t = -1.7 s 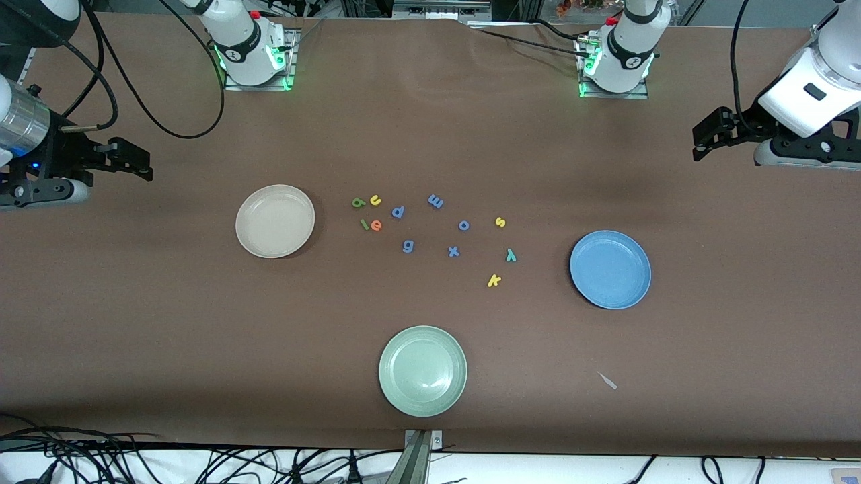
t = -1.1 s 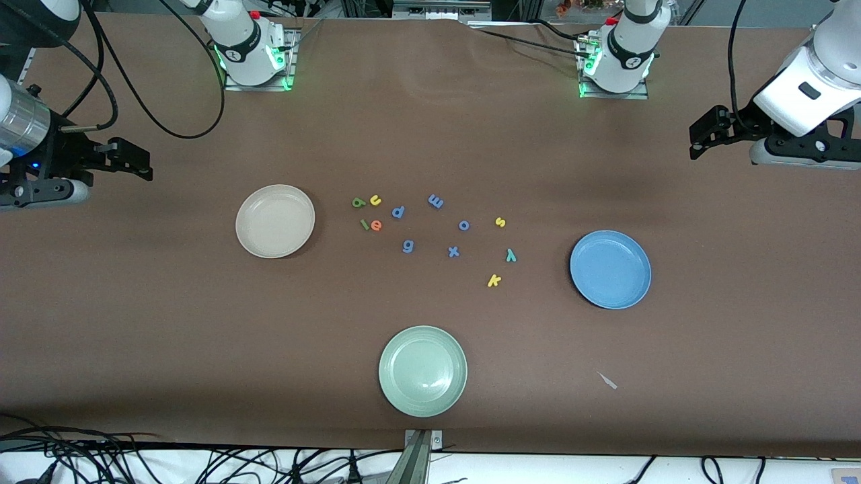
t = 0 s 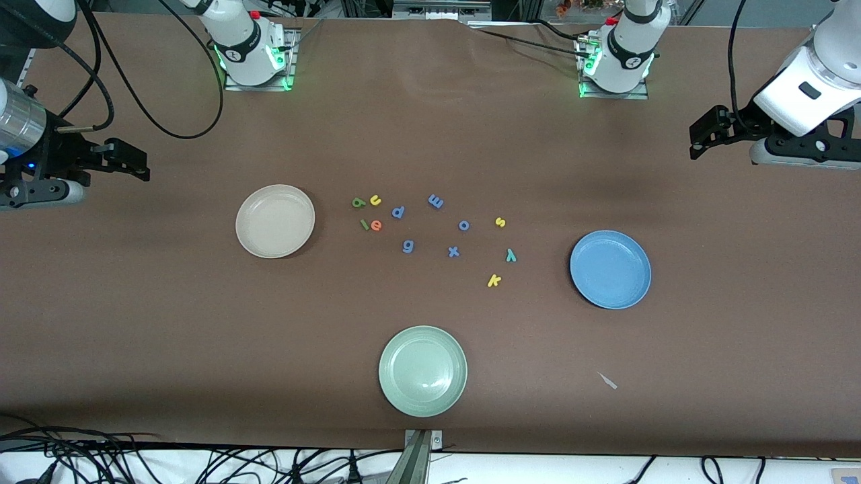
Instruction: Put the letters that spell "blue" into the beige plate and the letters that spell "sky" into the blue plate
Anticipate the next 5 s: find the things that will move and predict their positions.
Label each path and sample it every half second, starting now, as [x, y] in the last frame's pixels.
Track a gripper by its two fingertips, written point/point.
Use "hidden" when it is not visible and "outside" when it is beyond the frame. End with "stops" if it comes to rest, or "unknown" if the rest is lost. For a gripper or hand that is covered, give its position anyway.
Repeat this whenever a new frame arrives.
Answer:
robot's left gripper: [693, 154]/[749, 159] [693, 154]/[749, 159] [693, 154]/[749, 159] [681, 153]/[737, 159] [643, 187]/[690, 194] [548, 229]/[589, 244] [503, 262]/[539, 278] [477, 274]/[507, 288] [479, 273]/[508, 287] [481, 272]/[508, 285] [492, 278]/[504, 284]
robot's right gripper: [93, 181]/[147, 176] [92, 181]/[146, 176] [82, 181]/[135, 178] [83, 187]/[135, 185] [112, 180]/[163, 176] [174, 203]/[219, 202] [283, 212]/[321, 217] [315, 209]/[350, 214] [330, 206]/[361, 216] [338, 204]/[367, 217] [342, 198]/[369, 211]

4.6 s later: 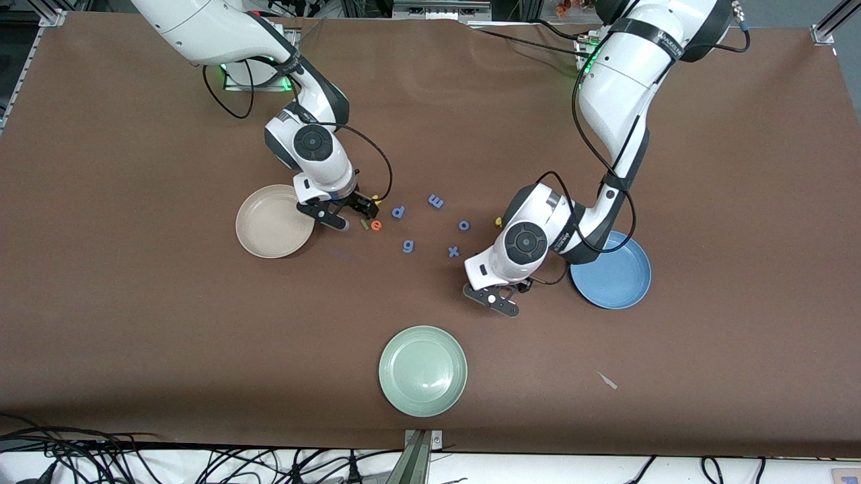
robot's left gripper: [482, 272]/[508, 285] [494, 279]/[502, 284] [521, 282]/[530, 286] [614, 273]/[623, 278] [604, 262]/[613, 267] [589, 261]/[620, 277] [527, 252]/[565, 255] [493, 259]/[523, 255] [496, 259]/[520, 256] [502, 258]/[515, 256] [522, 258]/[532, 257]
robot's right gripper: [339, 203]/[368, 216] [342, 198]/[369, 210] [349, 201]/[366, 209] [352, 203]/[363, 208] [324, 208]/[336, 212] [280, 212]/[295, 214] [285, 206]/[313, 211] [343, 191]/[368, 202] [368, 189]/[391, 199] [364, 194]/[384, 203] [371, 198]/[379, 202]

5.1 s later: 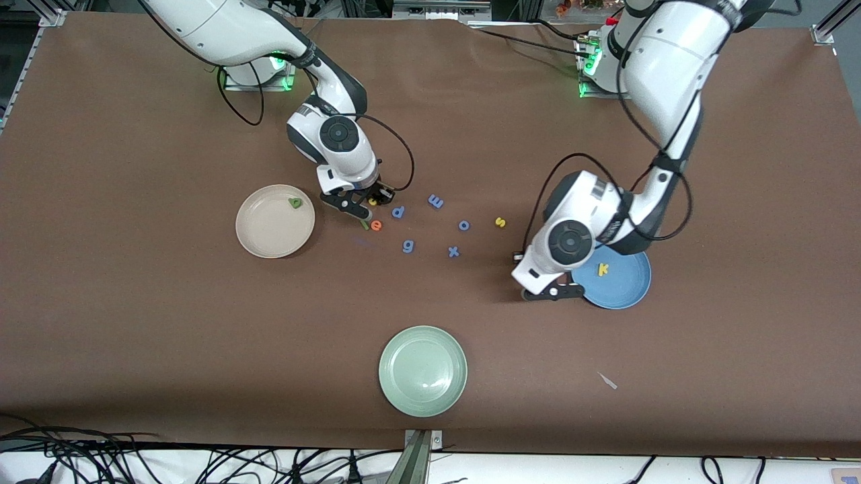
yellow letter u: [373, 202] [322, 220] [298, 226] [285, 230] stops
robot's left gripper: [529, 258]/[539, 258] [587, 263]/[597, 264] [581, 260]/[591, 261] [561, 250]/[596, 255] [506, 237]/[542, 228] [491, 232]/[515, 212] [491, 221]/[507, 207] [492, 224]/[505, 213] [498, 226]/[504, 221] [519, 234]/[526, 229] [594, 251]/[604, 247]
robot's right gripper: [370, 198]/[379, 202] [319, 214]/[329, 217] [272, 219]/[286, 222] [282, 213]/[316, 223] [330, 215]/[360, 228] [339, 219]/[367, 231] [348, 219]/[373, 228] [347, 221]/[372, 231] stops

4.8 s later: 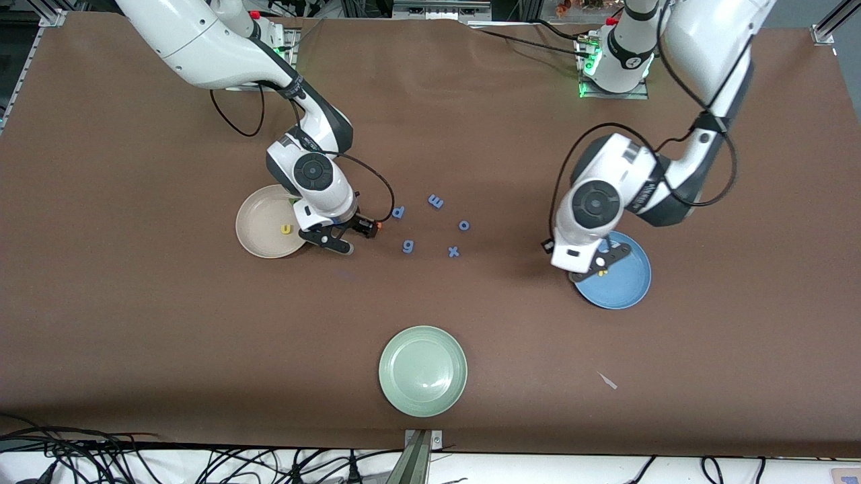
robot's left gripper: [563, 241]/[572, 237] [622, 255]/[632, 252] [613, 255]/[629, 252] [613, 256]/[654, 250] [630, 220]/[681, 217] [675, 199]/[731, 203] [690, 186]/[744, 191] [698, 183]/[751, 188] stops
robot's right gripper: [342, 225]/[367, 235] [346, 225]/[370, 234] [350, 226]/[368, 233] [351, 224]/[371, 233] [354, 223]/[372, 231] [358, 222]/[373, 229] [359, 222]/[372, 229] [365, 225]/[367, 226] [336, 227]/[339, 227] [284, 228]/[287, 229] [279, 220]/[303, 224]

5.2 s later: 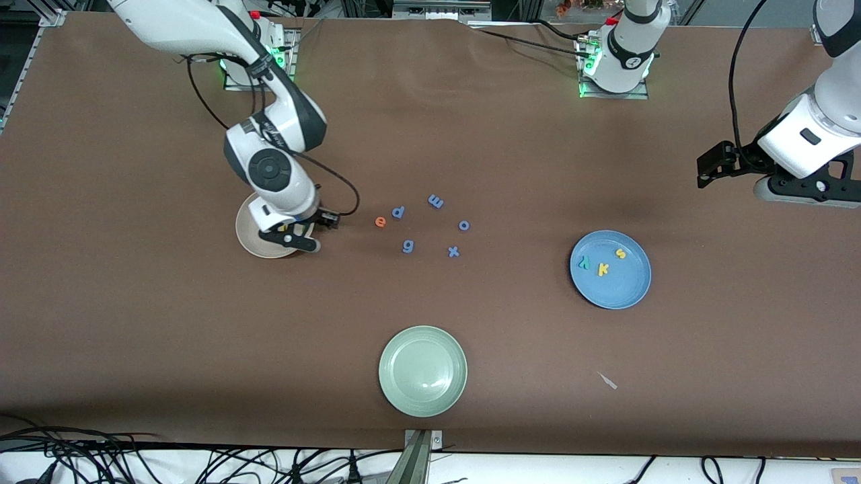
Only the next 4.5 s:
orange letter e: [381, 222] [381, 222] [381, 222] [380, 223] [375, 226] hidden [281, 215] stops
robot's right gripper: [303, 220]/[327, 226] [352, 213]/[374, 224] [367, 212]/[387, 222] [369, 215]/[389, 224] [375, 220]/[384, 224] [336, 229]/[346, 232] [279, 216]/[290, 217] [244, 204]/[268, 205] [209, 195]/[256, 199] [125, 179]/[176, 175]

